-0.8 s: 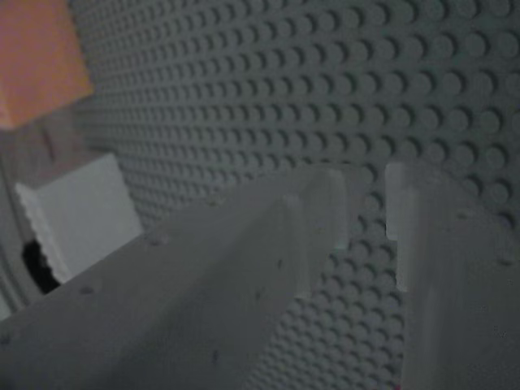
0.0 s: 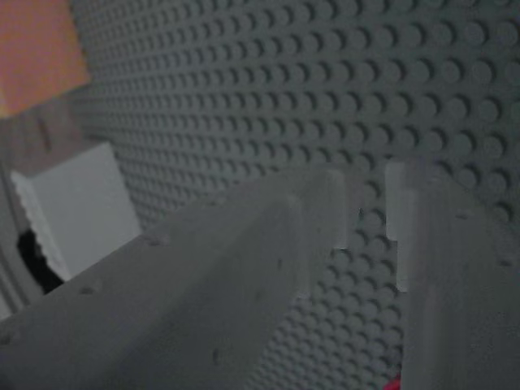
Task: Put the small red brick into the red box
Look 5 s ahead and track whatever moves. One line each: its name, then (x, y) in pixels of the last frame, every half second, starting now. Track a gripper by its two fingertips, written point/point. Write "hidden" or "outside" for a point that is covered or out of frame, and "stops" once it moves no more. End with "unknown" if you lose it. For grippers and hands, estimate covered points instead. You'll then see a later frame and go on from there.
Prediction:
small red brick: (408, 388) (345, 284) (294, 198) (292, 190) (306, 189) (327, 193) (327, 193) (326, 191) (323, 180) (321, 171) hidden
white gripper: (356, 203)/(388, 200) (293, 199)/(388, 200) (240, 195)/(388, 200) (223, 194)/(388, 200) (241, 195)/(388, 200) (275, 198)/(388, 200) (275, 198)/(389, 200) (274, 198)/(389, 200) (274, 198)/(388, 200) (281, 199)/(387, 200) (323, 201)/(387, 200)

